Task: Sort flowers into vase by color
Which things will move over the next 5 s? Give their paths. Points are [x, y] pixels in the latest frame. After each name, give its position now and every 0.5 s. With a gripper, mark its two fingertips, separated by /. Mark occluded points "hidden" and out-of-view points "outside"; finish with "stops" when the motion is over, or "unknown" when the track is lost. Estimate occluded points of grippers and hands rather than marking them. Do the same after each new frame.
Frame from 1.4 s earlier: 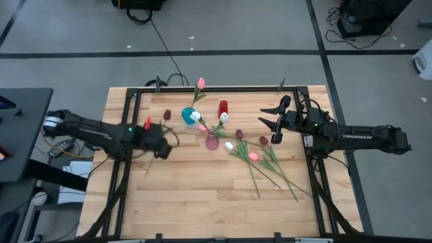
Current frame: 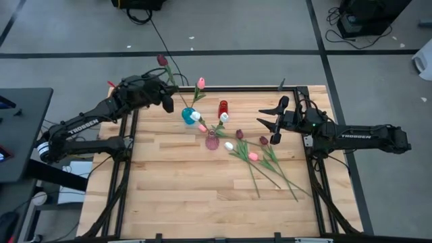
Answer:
dark red tulip: [172, 79] [193, 69] [214, 59] [227, 58] [230, 61] [235, 66] [235, 71] [229, 74] [228, 78] [227, 83] [228, 85]
robot's left gripper: [178, 86]/[178, 86] [189, 63]/[189, 63] [216, 60]/[216, 60] [230, 70]/[230, 70] [232, 71]/[232, 71] [216, 67]/[218, 73] [204, 74]/[206, 81] [190, 92]/[192, 99] [187, 95]/[189, 101] [186, 92]/[189, 99] [182, 91]/[185, 98]
robot's right gripper: [257, 118]/[259, 111] [250, 108]/[252, 100] [235, 89]/[236, 80] [230, 79]/[232, 71] [227, 75]/[228, 73] [235, 77]/[235, 77] [236, 83]/[236, 83] [222, 82]/[222, 82] [218, 87]/[218, 87] [219, 96]/[220, 91] [229, 96]/[231, 88]

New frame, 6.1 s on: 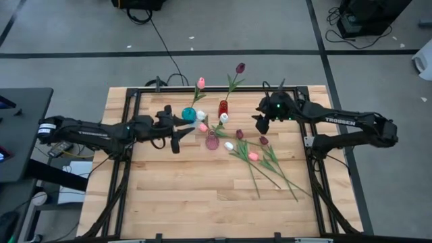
dark red tulip: [277, 165] [277, 165] [277, 165] [277, 165] [277, 165] [277, 165] [276, 162] [262, 140] [244, 114] [235, 94] [229, 85]
robot's left gripper: [193, 121]/[195, 128] [191, 125]/[192, 131] [189, 124]/[191, 130] [188, 121]/[191, 127] [188, 118]/[190, 124] stops
robot's right gripper: [252, 118]/[255, 111] [255, 133]/[259, 126] [271, 153]/[275, 147] [280, 164]/[284, 158] [283, 165]/[288, 160] [279, 168]/[284, 162] [278, 167]/[280, 164] [273, 151]/[273, 150] [243, 116]/[243, 116] [233, 99]/[233, 98] [226, 87]/[226, 87]

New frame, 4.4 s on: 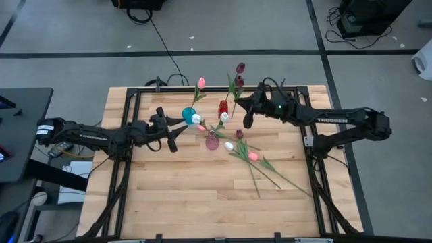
dark red tulip: [236, 96] [230, 86] [225, 82] [225, 82] [225, 82] [226, 83] [226, 83] [228, 85] [231, 92] [231, 96] [233, 98]
robot's right gripper: [234, 100]/[234, 100] [228, 89]/[228, 89] [224, 83]/[224, 83] [223, 84]/[223, 84] [226, 83]/[226, 83] [222, 91]/[222, 90] [225, 85]/[225, 85] [227, 88]/[228, 88] [227, 96]/[229, 93] [230, 103]/[234, 96] [239, 108]/[242, 100]

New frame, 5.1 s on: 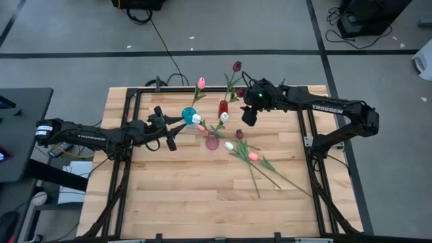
pink tulip: [277, 172] [277, 172] [277, 172] [276, 172] [276, 170] [267, 160] [255, 146] [242, 155] [234, 162] [232, 165] [219, 156]
robot's left gripper: [184, 118]/[187, 124] [184, 118]/[187, 124] [184, 118]/[187, 124] [184, 118]/[187, 124] [184, 118]/[187, 124] [184, 118]/[187, 124] [193, 145]/[192, 151] [218, 163]/[216, 170] [233, 170]/[231, 178] [234, 173]/[234, 174] [227, 166]/[227, 166]
robot's right gripper: [241, 109]/[244, 101] [255, 129]/[259, 123] [267, 166]/[270, 161] [278, 175]/[280, 169] [277, 173]/[277, 173] [271, 157]/[271, 157] [254, 144]/[254, 144] [239, 165]/[239, 165] [230, 173]/[230, 173] [229, 172]/[229, 172] [247, 163]/[244, 154]

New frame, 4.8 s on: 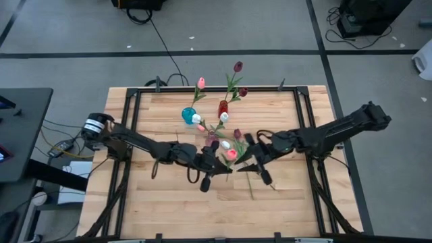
pink tulip: [229, 163] [200, 144] [178, 125] [173, 103] [181, 93] [192, 96] stops
robot's left gripper: [232, 171]/[232, 171] [209, 148]/[209, 149] [188, 130]/[188, 130] [181, 106]/[181, 107] [187, 98]/[187, 98] [192, 103]/[193, 105] [184, 102]/[188, 108] [170, 99]/[175, 105] [169, 108]/[173, 113] [171, 106]/[174, 112] [172, 107]/[176, 113]
robot's right gripper: [237, 171]/[235, 164] [255, 152]/[254, 144] [259, 148]/[259, 140] [258, 140]/[258, 132] [257, 138]/[257, 130] [258, 139]/[258, 131] [258, 139]/[258, 132] [259, 140]/[260, 133] [253, 152]/[255, 145] [246, 162]/[248, 156] [244, 166]/[247, 160]

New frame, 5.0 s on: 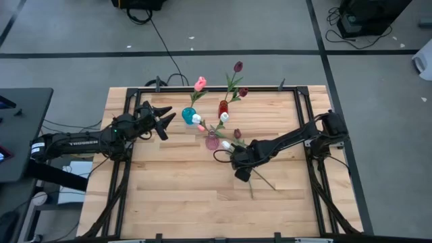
white tulip: [246, 163] [249, 161] [254, 158] [232, 156] [215, 158] [217, 159] [211, 157] stops
dark red tulip: [244, 161] [248, 159] [251, 157] [229, 152] [213, 155] [213, 155] [234, 148] [230, 147] [243, 130] [245, 114] [233, 104]
robot's left gripper: [172, 107]/[176, 113] [172, 108]/[176, 114] [180, 126]/[180, 134] [194, 146]/[193, 155] [213, 150]/[213, 159] [215, 151]/[216, 161] [210, 157]/[210, 166] [213, 153]/[214, 162] stops
robot's right gripper: [244, 166]/[247, 160] [250, 162]/[250, 162] [256, 160]/[256, 160] [233, 157]/[233, 157] [219, 158]/[219, 158] [217, 157]/[217, 157] [242, 152]/[242, 152] [237, 151]/[237, 151] [242, 144]/[242, 143] [247, 118]/[247, 117] [223, 106]/[224, 106]

